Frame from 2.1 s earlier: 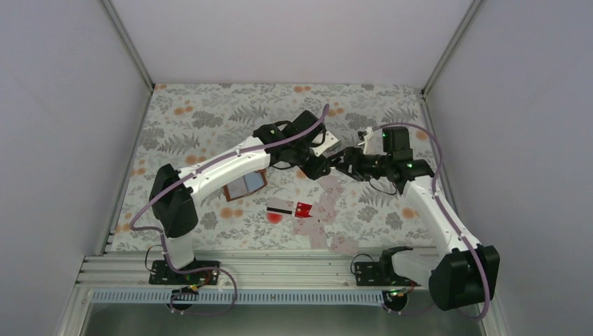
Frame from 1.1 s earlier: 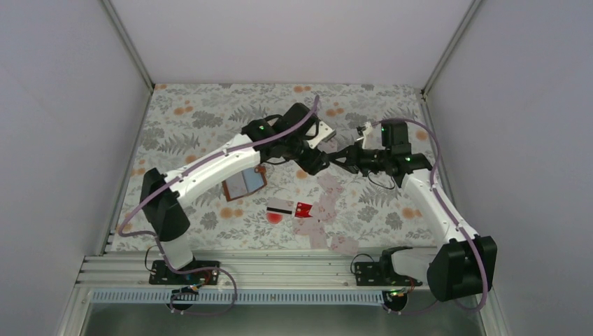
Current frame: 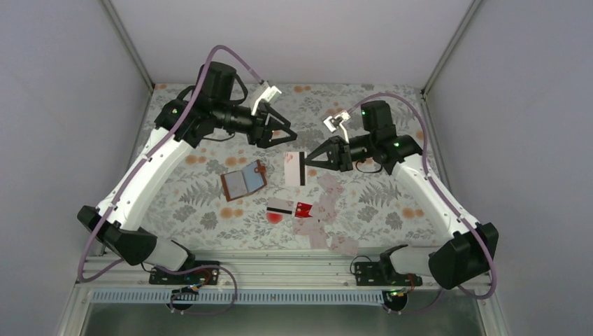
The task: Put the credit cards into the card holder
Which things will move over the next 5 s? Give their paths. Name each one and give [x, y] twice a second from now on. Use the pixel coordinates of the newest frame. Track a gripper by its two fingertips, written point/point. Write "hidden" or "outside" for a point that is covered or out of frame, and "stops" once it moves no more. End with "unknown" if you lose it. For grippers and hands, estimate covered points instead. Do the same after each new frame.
pale card with black stripe: [295, 169] [297, 165] [294, 141] [288, 123] [287, 118] [279, 109] [238, 143] [223, 172] [228, 182] [232, 183] [237, 179]
robot's left gripper: [289, 126]/[295, 137] [270, 148]/[278, 155] [270, 130]/[275, 136] [275, 118]/[278, 123] [278, 115]/[279, 117] [278, 108]/[278, 108] [229, 133]/[229, 133] [221, 169]/[222, 169] [224, 179]/[225, 179] [228, 179]/[228, 179] [233, 174]/[233, 174]
robot's right gripper: [306, 162]/[305, 161] [302, 157]/[302, 156] [299, 131]/[299, 130] [294, 112]/[294, 112] [292, 105]/[292, 105] [291, 105]/[291, 104] [290, 132]/[299, 134] [257, 160]/[262, 160] [240, 179]/[244, 177] [244, 176]/[248, 175] [255, 176]/[258, 176]

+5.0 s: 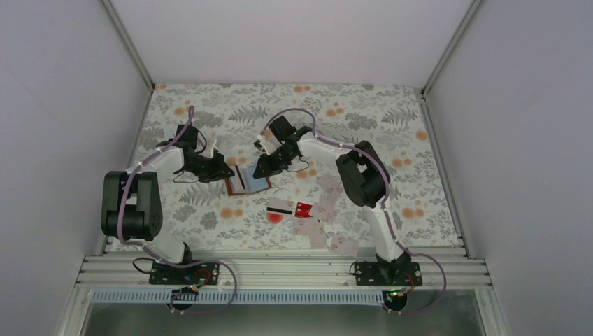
robot's left gripper: [233, 174]/[233, 174] [235, 172]/[236, 172] [236, 173]/[236, 172] [236, 177]/[236, 177] [240, 179]/[240, 179] [241, 179]/[241, 179] stops
robot's right gripper: [255, 177]/[258, 176] [257, 178]/[261, 178] [260, 181]/[263, 180] [260, 181]/[263, 181] [260, 181]/[263, 181] [260, 181]/[263, 181] [260, 181]/[263, 181] [261, 182]/[264, 181] [261, 182]/[264, 181] [262, 182]/[265, 181] [266, 170]/[273, 170]

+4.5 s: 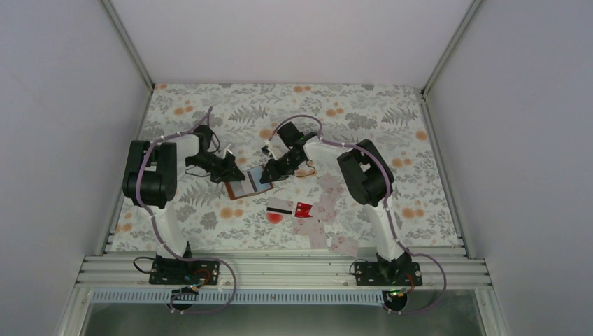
pale card with black stripe: [246, 183] [247, 183] [247, 183] [250, 181] [252, 180] [253, 180] [255, 179] [256, 179] stops
robot's left gripper: [244, 179]/[244, 179] [245, 179]/[245, 179] [246, 179]/[246, 179] [247, 178]/[248, 178] [248, 178]/[250, 176] [250, 178]/[255, 174] [250, 178]/[260, 172] [251, 177]/[262, 171] [251, 178]/[266, 169] [253, 179]/[270, 167] [252, 180]/[276, 168]
robot's right gripper: [262, 182]/[265, 181] [266, 170]/[273, 169] [268, 181]/[275, 181] stops

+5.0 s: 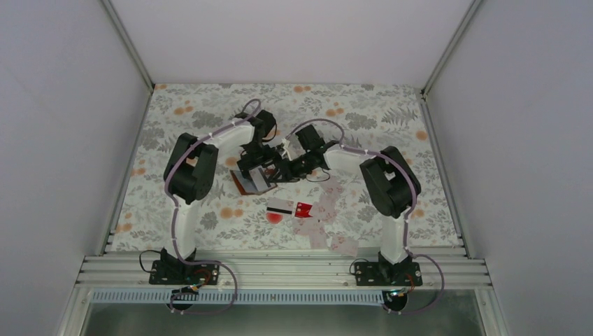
robot's left gripper: [252, 180]/[276, 169] [254, 179]/[279, 170] [250, 168]/[276, 161] [242, 126]/[273, 119] [241, 165]/[257, 163] [240, 182]/[248, 181] stops
robot's right gripper: [269, 180]/[274, 180] [277, 175]/[282, 175] [285, 176]/[292, 174] [289, 173]/[298, 170] [285, 178]/[294, 175] [269, 180]/[277, 180] [262, 180]/[271, 180] [262, 181]/[271, 181] [262, 183]/[271, 184] [259, 181]/[266, 183] [253, 180]/[260, 181]

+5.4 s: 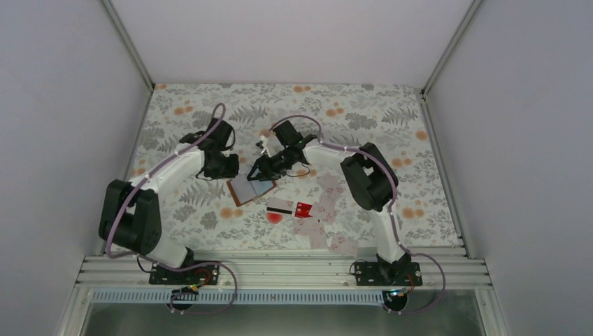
pink floral card: [329, 183] [329, 183] [329, 183] [329, 183] [329, 183] [330, 184] [331, 186] [330, 185] [317, 182] [294, 180] [284, 189]
robot's left gripper: [229, 174]/[235, 174] [229, 170]/[235, 170] [239, 177]/[244, 176] [252, 170]/[257, 170] [249, 170]/[255, 171] [248, 167]/[254, 168] [248, 170]/[254, 170] [248, 170]/[254, 171] [250, 169]/[256, 169] [264, 156]/[272, 155] [265, 150]/[273, 149]
robot's right gripper: [248, 179]/[255, 180] [245, 183]/[252, 183] [257, 177]/[265, 176] [277, 178]/[287, 175] [317, 175]/[339, 168] [321, 184]/[341, 176] [323, 187]/[339, 180] [324, 186]/[337, 180] [315, 180]/[328, 175] [299, 168]/[310, 166] [288, 172]/[302, 167]

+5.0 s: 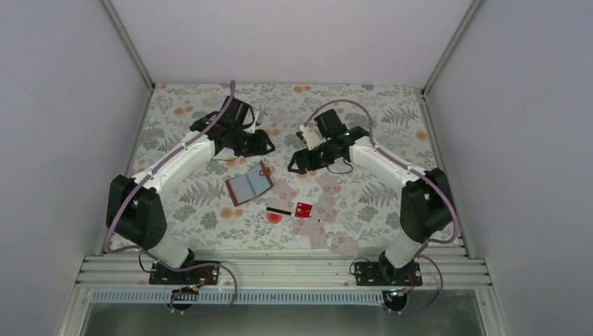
pink floral card: [328, 198] [328, 198] [328, 198] [328, 198] [326, 198] [324, 198] [324, 197] [324, 197] [324, 195] [321, 192] [319, 184]
robot's left gripper: [265, 150]/[274, 149] [255, 159]/[265, 158] stops
robot's right gripper: [289, 169]/[302, 166] [309, 186]/[331, 176] [322, 187]/[342, 179] [319, 188]/[338, 181] [317, 192]/[333, 184] [318, 191]/[332, 184] [313, 185]/[331, 178] [316, 189]/[336, 182] [319, 187]/[333, 182] [316, 182]/[330, 178] [309, 178]/[327, 174]

